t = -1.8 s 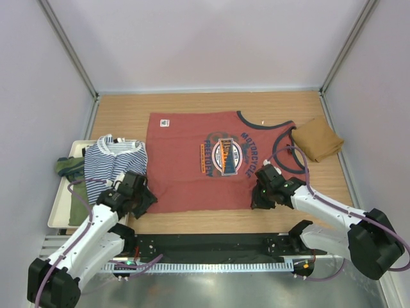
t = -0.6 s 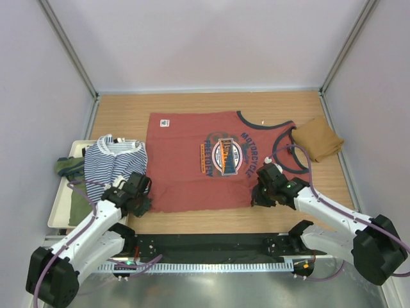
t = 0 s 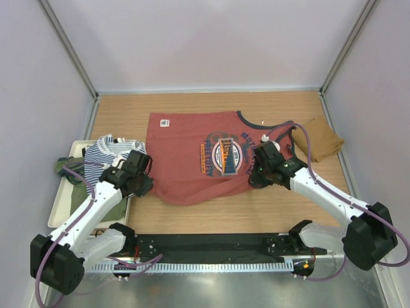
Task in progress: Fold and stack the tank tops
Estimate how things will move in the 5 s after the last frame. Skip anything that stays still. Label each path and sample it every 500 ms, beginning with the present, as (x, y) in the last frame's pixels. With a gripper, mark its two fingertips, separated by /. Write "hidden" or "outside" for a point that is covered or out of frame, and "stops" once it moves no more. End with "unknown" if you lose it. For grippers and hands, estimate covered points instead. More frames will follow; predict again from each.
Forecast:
red tank top with dark trim: (215, 156) (220, 152) (221, 151) (222, 149) (222, 149) (222, 149) (222, 149) (223, 150) (226, 151) stops
robot's left gripper: (149, 188)/(149, 187) (144, 178)/(144, 178) (143, 170)/(144, 170) (147, 161)/(147, 161) (148, 157)/(149, 155) (141, 151)/(153, 139) (137, 166)/(148, 156) (110, 184)/(114, 171) (102, 160)/(110, 145) (134, 137)/(149, 125) (152, 120)/(164, 112)
robot's right gripper: (251, 181)/(251, 181) (254, 169)/(254, 169) (252, 163)/(252, 163) (251, 156)/(252, 156) (251, 155)/(251, 155) (250, 147)/(258, 150) (252, 173)/(259, 176) (263, 174)/(266, 176) (260, 169)/(268, 172) (247, 132)/(254, 134) (242, 104)/(252, 107)

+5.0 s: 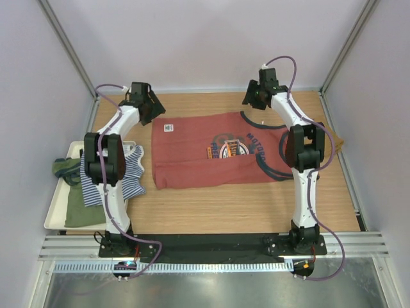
red tank top with dark trim: (226, 151) (226, 151) (226, 151) (226, 151) (226, 150) (226, 150) (227, 152) (228, 156) (229, 159) stops
robot's left gripper: (152, 120)/(164, 112) (150, 122)/(163, 114) (147, 124)/(158, 117) (154, 120)/(156, 118) (156, 120)/(156, 120) (154, 117)/(155, 117) (151, 128)/(151, 127) (151, 135)/(151, 135) (148, 139)/(148, 138) (151, 151)/(151, 150) (144, 166)/(153, 159)
robot's right gripper: (242, 103)/(252, 107) (240, 112)/(248, 114) (239, 112)/(242, 113) (238, 112)/(239, 112) (238, 111)/(238, 111) (241, 107)/(241, 107) (245, 117)/(245, 118) (249, 130)/(249, 130) (252, 133)/(252, 133) (256, 145)/(256, 145) (257, 149)/(265, 153)

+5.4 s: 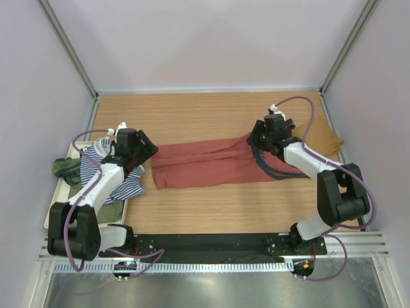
robot's left gripper: (146, 157)/(157, 148) (161, 159)/(163, 158) (158, 173)/(158, 173) (159, 157)/(160, 156) (162, 167)/(163, 167) (161, 167)/(161, 167) (143, 165)/(144, 165) stops
robot's right gripper: (247, 141)/(256, 144) (242, 151)/(246, 152) (249, 166)/(252, 166) (243, 145)/(252, 146) (254, 157)/(254, 157) (255, 159)/(255, 159) (241, 150)/(250, 152) (264, 122)/(275, 128) (269, 124)/(277, 129) (278, 127)/(278, 127) (286, 127)/(286, 127)

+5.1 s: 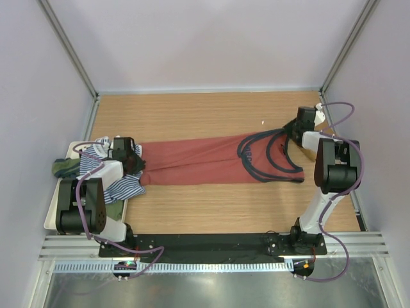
red tank top with dark trim: (225, 160) (225, 160) (225, 160) (225, 160) (222, 159) (216, 158) (213, 159) stops
robot's left gripper: (143, 167)/(143, 166) (145, 166)/(145, 166) (146, 164)/(154, 159) (151, 157)/(161, 152) (154, 163)/(164, 158) (166, 169)/(175, 166) (200, 206)/(211, 207) (187, 197)/(209, 197) (166, 184)/(186, 177) (169, 192)/(185, 185) (176, 194)/(186, 189)
robot's right gripper: (286, 128)/(286, 128) (283, 126)/(289, 135) (279, 131)/(292, 142) (281, 164)/(292, 174) (277, 174)/(283, 180) (268, 139)/(268, 139) (247, 111)/(250, 114) (245, 111)/(254, 118) (244, 146)/(252, 152) (238, 142)/(245, 147) (238, 128)/(239, 129)

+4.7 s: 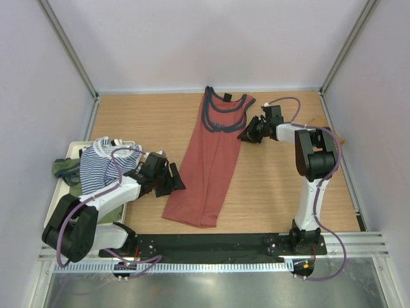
red tank top with dark trim: (211, 160) (213, 160) (215, 160) (217, 160) (217, 160) (217, 160) (217, 160) (217, 153) (218, 142) (218, 138) (218, 137)
robot's left gripper: (172, 192)/(185, 187) (181, 198)/(191, 194) (181, 201)/(187, 198) (194, 216)/(195, 216) (188, 218)/(196, 216) (190, 224)/(196, 223) (192, 225)/(192, 225) (196, 210)/(196, 210) (197, 172)/(197, 172) (197, 154)/(197, 154) (199, 147)/(199, 147)
robot's right gripper: (238, 138)/(240, 139) (237, 126)/(243, 131) (243, 172)/(251, 176) (234, 202)/(242, 205) (243, 212)/(251, 214) (240, 223)/(244, 223) (240, 226)/(240, 226) (238, 208)/(238, 208) (243, 168)/(243, 168) (241, 148)/(241, 148) (240, 141)/(240, 141)

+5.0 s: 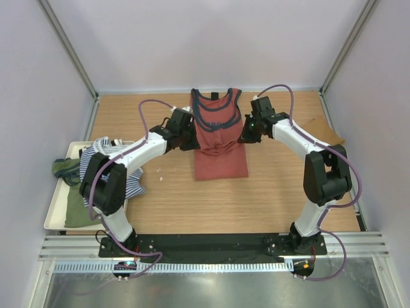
red tank top with dark trim: (218, 137) (218, 135) (218, 134) (218, 134) (218, 134) (218, 138) (217, 145) (217, 145) (216, 148) (216, 158) (216, 165)
robot's left gripper: (199, 147)/(199, 147) (197, 142)/(197, 142) (194, 139)/(204, 136) (189, 148)/(201, 145) (196, 169)/(205, 166) (197, 177)/(197, 177) (187, 191)/(197, 188) (184, 194)/(197, 190) (194, 189)/(194, 189) (197, 201)/(198, 201) (190, 209)/(191, 209)
robot's right gripper: (240, 141)/(240, 141) (243, 138)/(243, 138) (237, 129)/(246, 134) (242, 138)/(253, 142) (243, 166)/(249, 168) (245, 177)/(245, 177) (245, 183)/(253, 185) (242, 191)/(251, 194) (241, 189)/(241, 189) (242, 199)/(242, 199) (241, 201)/(250, 203)

